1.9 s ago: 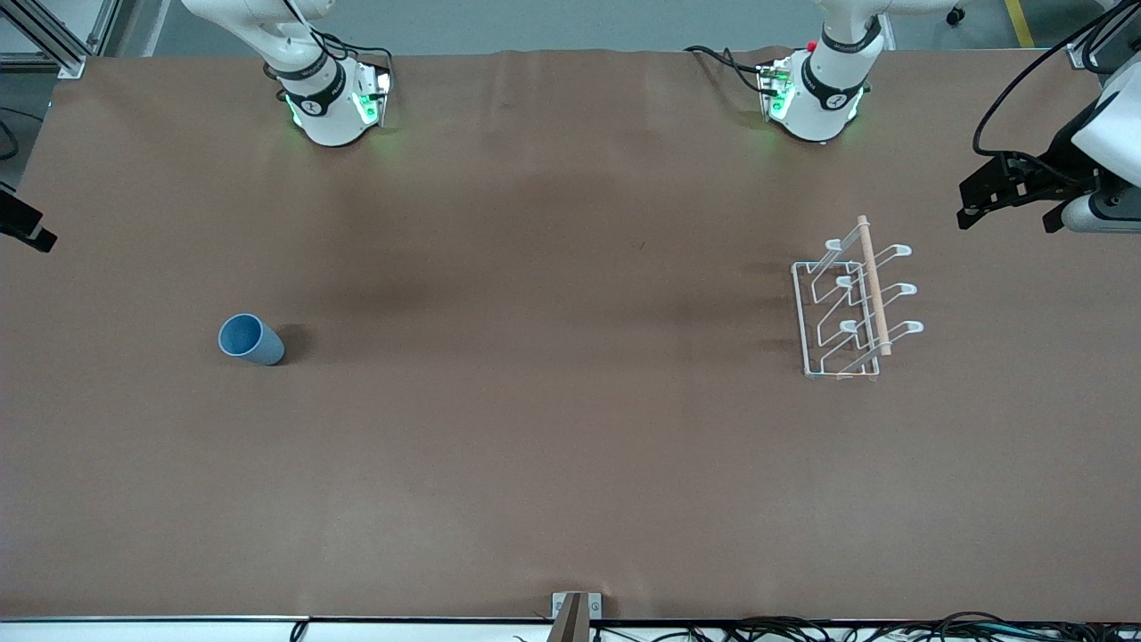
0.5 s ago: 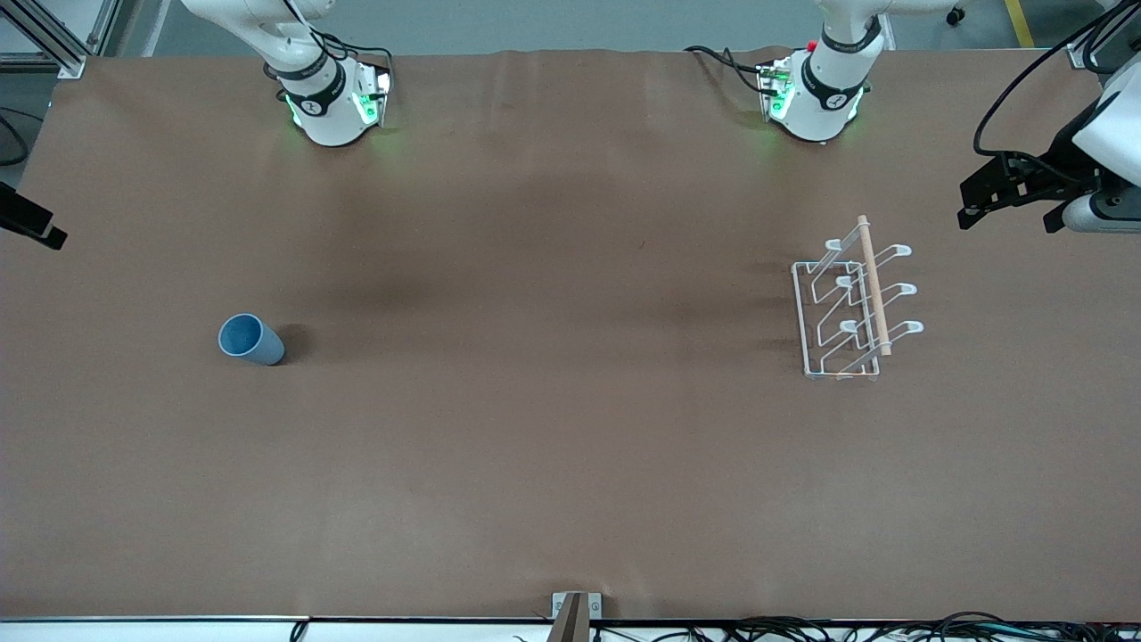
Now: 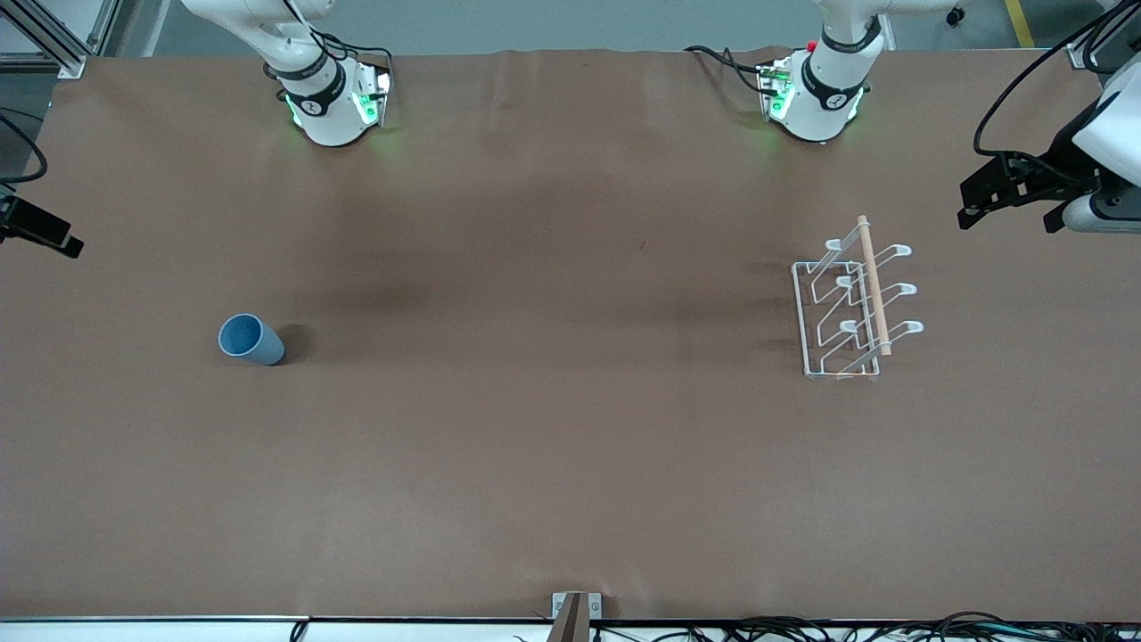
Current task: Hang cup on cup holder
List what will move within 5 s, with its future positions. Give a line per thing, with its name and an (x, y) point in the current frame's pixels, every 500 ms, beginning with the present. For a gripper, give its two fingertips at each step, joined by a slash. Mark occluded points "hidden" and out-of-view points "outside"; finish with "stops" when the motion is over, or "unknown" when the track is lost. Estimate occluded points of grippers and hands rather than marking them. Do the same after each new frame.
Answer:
blue cup: (251, 339) (251, 339) (251, 339) (251, 339) (251, 339) (251, 340) (251, 343) (233, 347) (282, 308) (371, 276) (459, 264)
robot's left gripper: (964, 223)/(1044, 226) (964, 223)/(1044, 226) (964, 223)/(1043, 226) (962, 225)/(1042, 228) (961, 226)/(1040, 229) (960, 226)/(1039, 229) (960, 226)/(1039, 229) (959, 226)/(1038, 229) (954, 225)/(1034, 229) (954, 225)/(1033, 229) (943, 229)/(1021, 234)
robot's right gripper: outside/(64, 242) (26, 253)/(92, 263) (109, 306)/(165, 312) (168, 337)/(218, 339) (182, 344)/(225, 346) (204, 341)/(232, 343) (219, 344)/(222, 344) (199, 349)/(202, 349) (241, 307)/(243, 307) (348, 278)/(350, 277) (455, 272)/(455, 271)

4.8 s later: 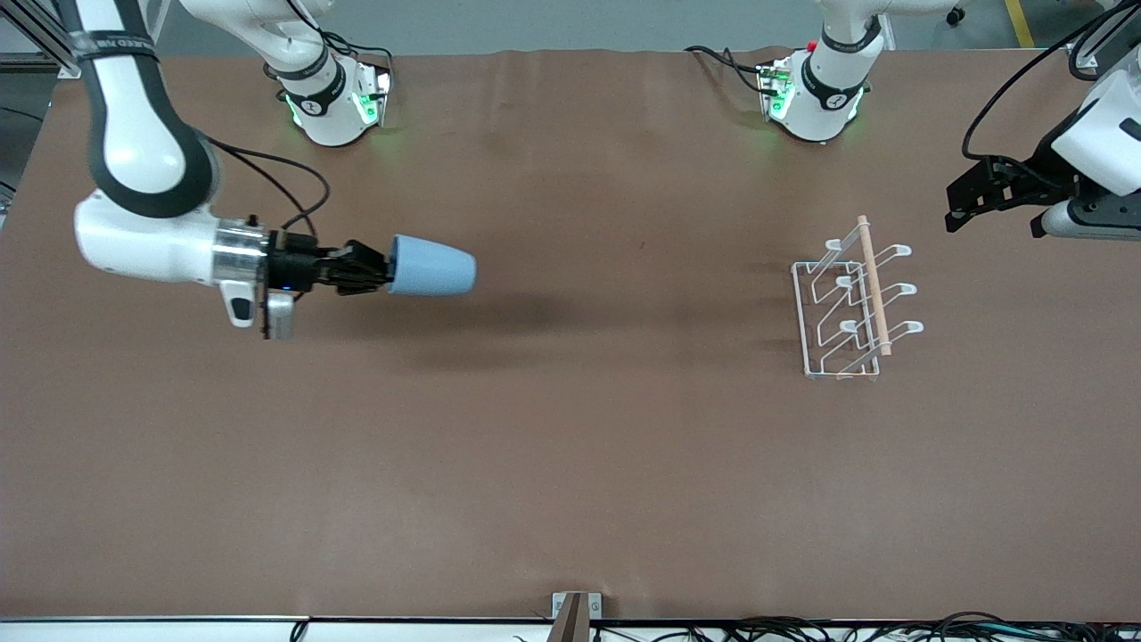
blue cup: (431, 266) (506, 260) (576, 255) (595, 259) (601, 259) stops
robot's left gripper: (952, 226)/(1031, 231) (924, 222)/(1000, 244) (830, 214)/(890, 264) (725, 190)/(758, 253) (633, 176)/(648, 237) (621, 202)/(632, 261) (601, 230)/(611, 288) (598, 233)/(606, 290) (597, 234)/(603, 288) stops
robot's right gripper: (406, 276)/(407, 275) (508, 265)/(509, 263) (558, 268)/(558, 267) (578, 273)/(579, 271) (583, 272)/(583, 271) stops

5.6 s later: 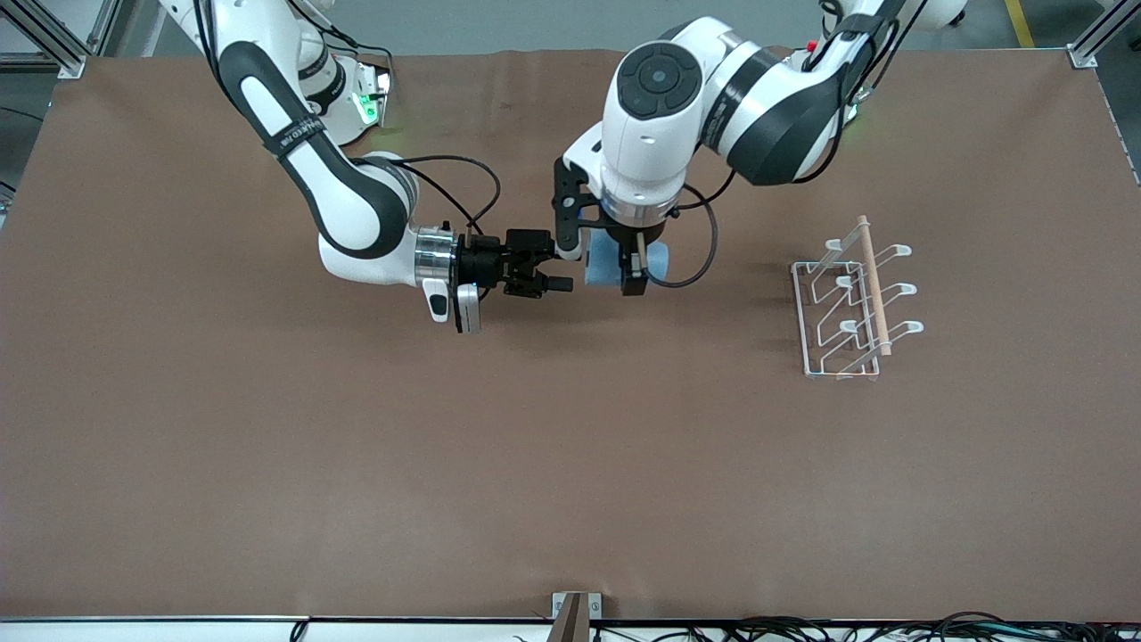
blue cup: (626, 259) (702, 239) (789, 244) (870, 250) (891, 269) (884, 297) (877, 319) (869, 318) (858, 317) (842, 328) (833, 334)
robot's left gripper: (625, 239)/(629, 286) (698, 218)/(704, 266) (786, 226)/(796, 272) (862, 233)/(874, 279) (883, 253)/(892, 297) (876, 282)/(882, 324) (879, 304)/(881, 346) (873, 300)/(876, 341) stops
robot's right gripper: (572, 284)/(580, 254) (514, 319)/(523, 288) (401, 365)/(421, 332) (281, 376)/(320, 354) (155, 378)/(218, 368) (14, 308)/(93, 315) (1, 236)/(69, 252) outside/(50, 257) outside/(55, 256) stops

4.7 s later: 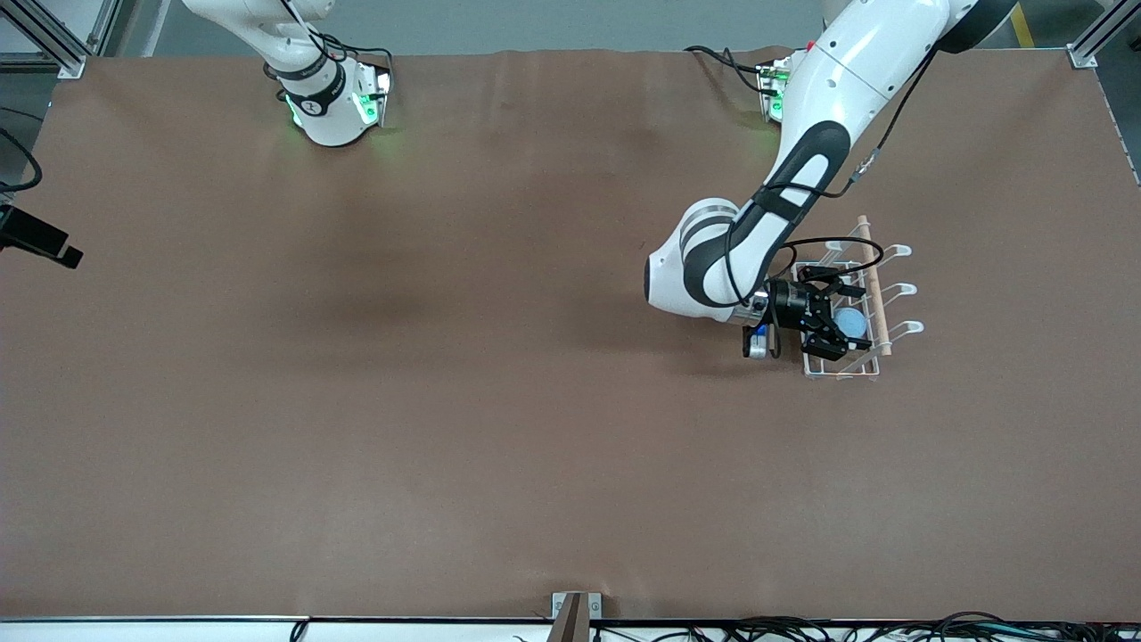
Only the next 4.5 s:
robot's left gripper: (866, 295)/(872, 343) (865, 307)/(886, 350) (865, 310)/(922, 338) (851, 311)/(925, 327) (874, 281)/(955, 289) (911, 226)/(994, 232) (907, 204)/(989, 209) (916, 216)/(995, 218) (942, 221)/(1020, 221) unknown

